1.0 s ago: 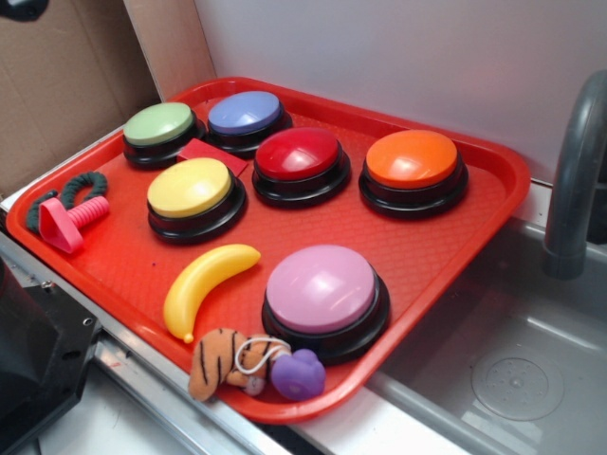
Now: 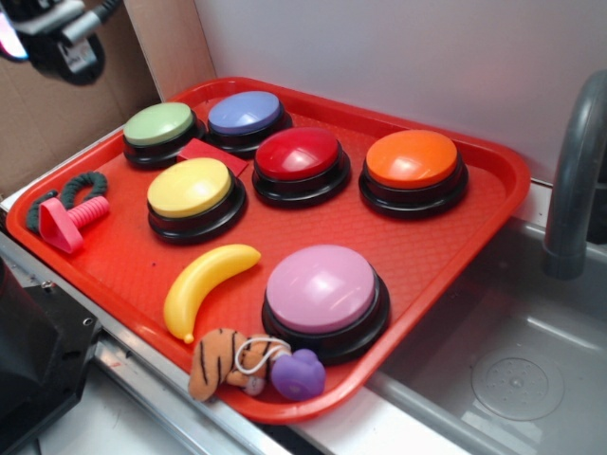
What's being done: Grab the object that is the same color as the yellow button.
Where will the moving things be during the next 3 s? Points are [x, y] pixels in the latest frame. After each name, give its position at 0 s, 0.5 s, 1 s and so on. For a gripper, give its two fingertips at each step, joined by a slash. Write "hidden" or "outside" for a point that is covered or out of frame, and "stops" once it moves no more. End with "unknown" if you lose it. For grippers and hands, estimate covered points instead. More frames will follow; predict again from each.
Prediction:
yellow toy banana: [201, 282] [201, 282] [201, 282] [201, 282] [195, 270] [188, 254] [180, 239]
robot's right gripper: [42, 65]/[92, 79] [117, 149]/[177, 170] [159, 221]/[214, 241] [173, 258]/[226, 281] [179, 269]/[232, 292] [180, 277]/[215, 292] [174, 242]/[209, 257]

